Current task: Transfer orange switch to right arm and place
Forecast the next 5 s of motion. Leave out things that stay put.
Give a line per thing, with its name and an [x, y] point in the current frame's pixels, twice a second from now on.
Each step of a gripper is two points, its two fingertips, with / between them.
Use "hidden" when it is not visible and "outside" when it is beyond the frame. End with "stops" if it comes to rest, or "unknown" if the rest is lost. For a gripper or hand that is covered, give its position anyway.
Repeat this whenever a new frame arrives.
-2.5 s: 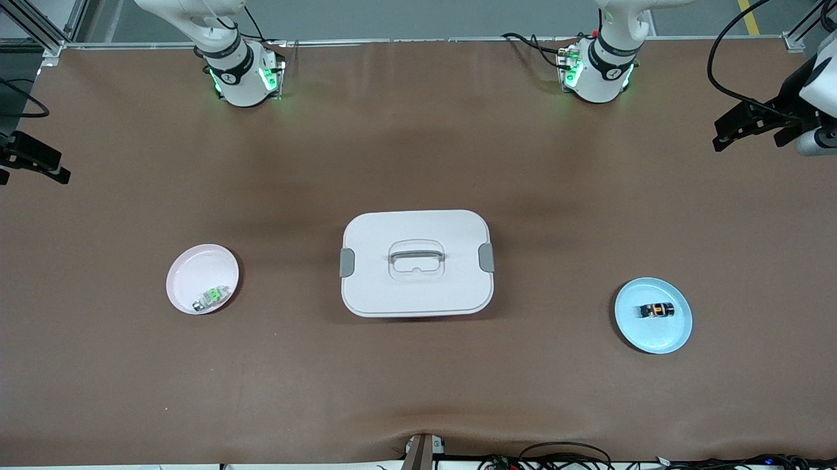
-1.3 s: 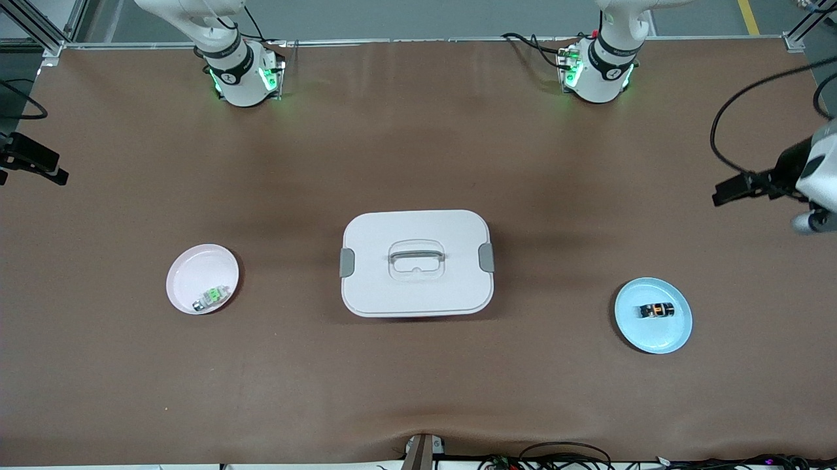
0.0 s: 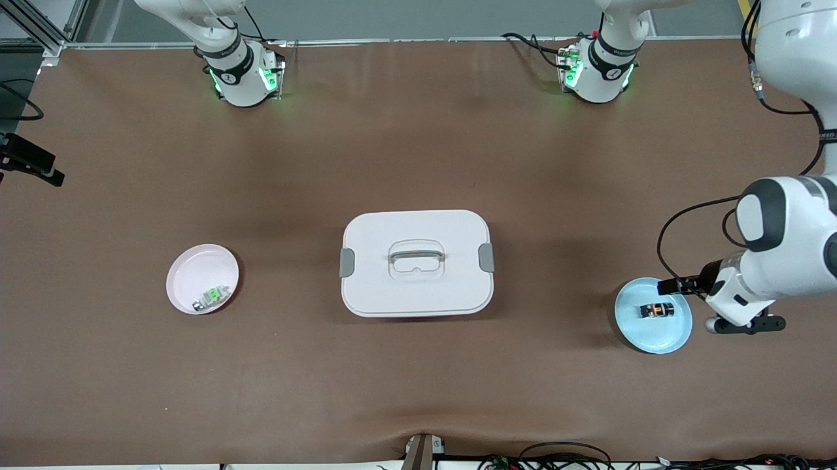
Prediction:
orange and black switch: [657, 311] [657, 311] [657, 311] [657, 311] [657, 311] [656, 310] [644, 301] [597, 289] [544, 278] [488, 262] [446, 251]
robot's left gripper: [662, 290]/[702, 288] [644, 305]/[681, 302] [643, 310]/[678, 308] [645, 309]/[679, 307] [643, 312]/[670, 311] [646, 316]/[672, 314] [633, 304]/[661, 300] [587, 292]/[612, 283] [539, 285]/[558, 265] [479, 268]/[496, 242] [436, 258]/[449, 229]
robot's right gripper: [2, 182]/[59, 183] outside/[55, 185] outside/[47, 191] outside/[48, 200] [31, 230]/[79, 233] [26, 229]/[74, 233] [32, 227]/[77, 235] [41, 227]/[83, 238] [74, 229]/[103, 239] [74, 208]/[93, 213] [141, 207]/[158, 216]

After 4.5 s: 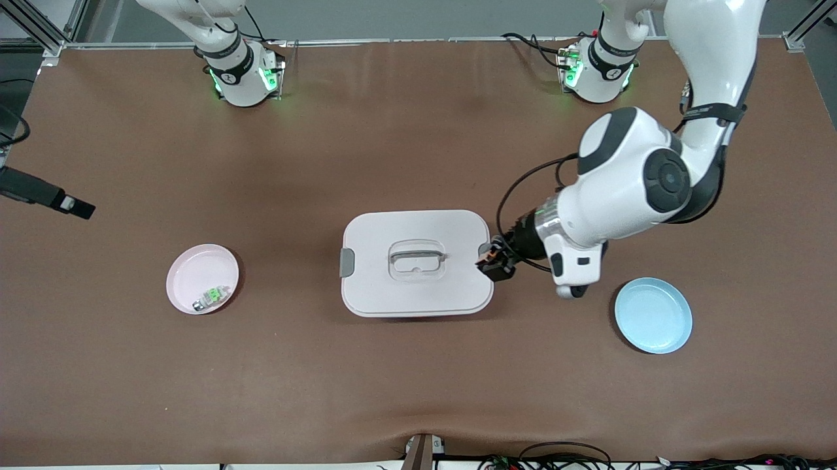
orange and black switch: [490, 262] [448, 251] [429, 243] [425, 246] stops
robot's left gripper: [482, 269]/[499, 243] [436, 258]/[450, 230] [419, 246]/[430, 216] [419, 257]/[429, 227] stops
robot's right gripper: [74, 210]/[93, 215] [134, 206]/[151, 215] [255, 186]/[269, 189] [301, 188]/[317, 183] [346, 193]/[369, 185] [378, 208]/[400, 196] [392, 229]/[416, 218] [396, 243]/[420, 236] [403, 242]/[427, 234] [413, 245]/[438, 238] [417, 247]/[442, 240]

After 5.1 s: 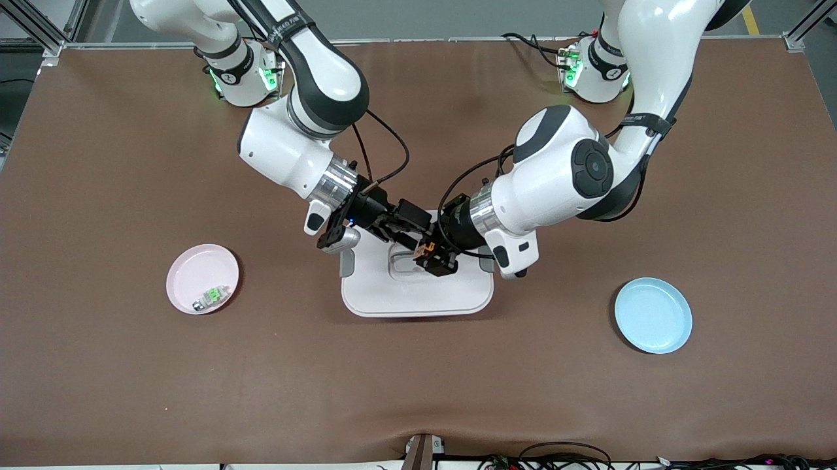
orange and black switch: [425, 249] [426, 252] [426, 252] [426, 252] [426, 252] [426, 252] [426, 254] [426, 256] [419, 256] [380, 257] [324, 250]
robot's left gripper: [420, 263]/[429, 232] [423, 265]/[432, 234] [424, 266]/[432, 235] [424, 266]/[432, 235] [423, 266]/[432, 235] [423, 266]/[432, 235] [418, 266]/[431, 225] [433, 277]/[445, 236] [490, 303]/[505, 264] [573, 314]/[599, 282] [670, 305]/[709, 282]
robot's right gripper: [417, 247]/[442, 240] [429, 249]/[441, 246] [430, 249]/[441, 247] [430, 249]/[441, 247] [430, 249]/[441, 247] [430, 249]/[441, 247] [432, 248]/[443, 246] [433, 250]/[443, 248] [419, 251]/[433, 247] [375, 253]/[390, 246] [311, 247]/[327, 237]

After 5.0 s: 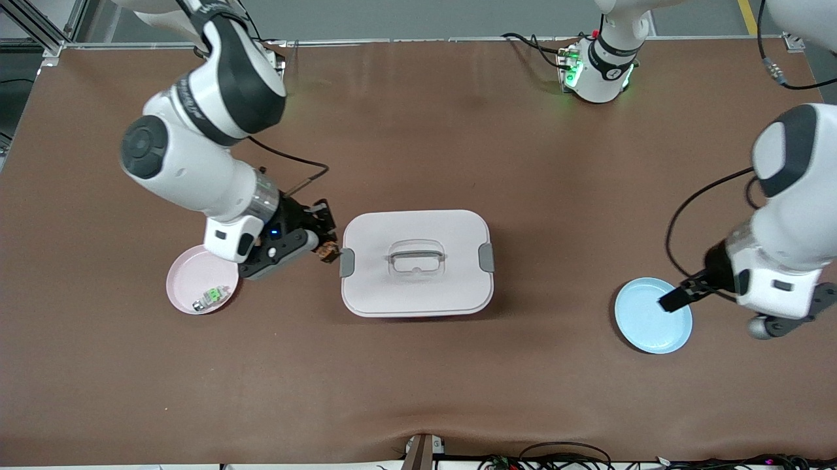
orange and black switch: [327, 251] [253, 242] [192, 235] [149, 238] [134, 243] [145, 250] [150, 257] [160, 265] [178, 266] [184, 266] [187, 269]
robot's left gripper: [666, 305]/[704, 282] [737, 270]/[788, 256] [764, 236]/[822, 225] [754, 206]/[813, 197] [758, 185]/[815, 179] [752, 177]/[810, 172] [740, 176]/[797, 172] [733, 174]/[790, 171] [730, 174]/[787, 172] [724, 176]/[781, 174] [718, 178]/[775, 177]
robot's right gripper: [314, 248]/[331, 238] [243, 240]/[261, 230] [182, 227]/[202, 223] [140, 225]/[160, 226] [124, 237]/[145, 232] [129, 256]/[146, 243] [133, 263]/[146, 248] [146, 275]/[156, 260] [172, 275]/[180, 260] [178, 276]/[185, 261] [179, 276]/[185, 262]

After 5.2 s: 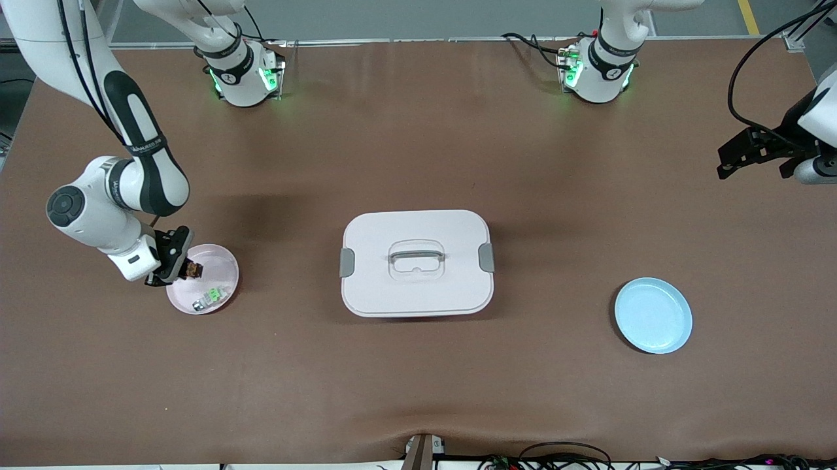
robot's left gripper: [721, 175]/[779, 174] [723, 173]/[780, 172] [722, 173]/[779, 172] [721, 173]/[778, 172] [720, 174]/[778, 173] [711, 173]/[769, 173] [697, 171]/[755, 173] [683, 169]/[740, 173] [685, 169]/[742, 173] stops
robot's right gripper: [181, 278]/[187, 264] [187, 279]/[193, 266] [190, 280]/[195, 266] [190, 283]/[196, 266] [178, 283]/[191, 250] [120, 275]/[146, 241] [90, 250]/[131, 233] [58, 237]/[107, 227] [26, 219]/[77, 212] outside/[29, 211] [17, 194]/[69, 205]

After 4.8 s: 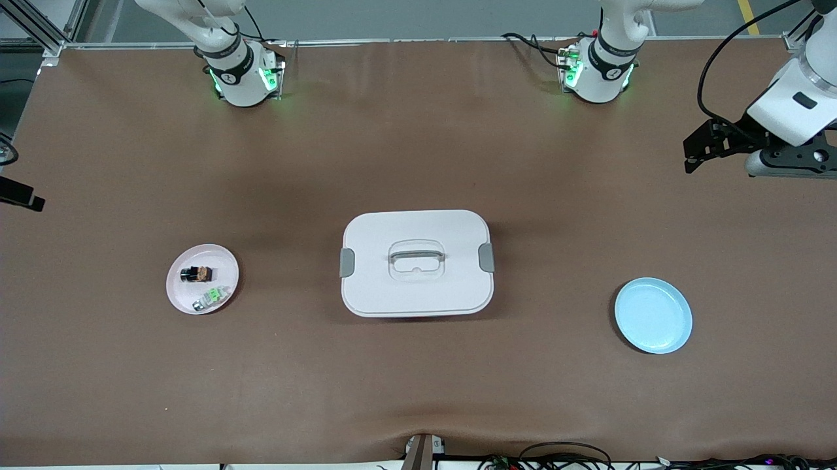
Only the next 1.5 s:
robot's left gripper: [688, 169]/[746, 172] [690, 169]/[749, 172] [705, 168]/[763, 169] [723, 164]/[783, 164]
robot's right gripper: outside/[39, 207] [12, 184]/[65, 194] outside/[49, 171] [7, 164]/[60, 165]

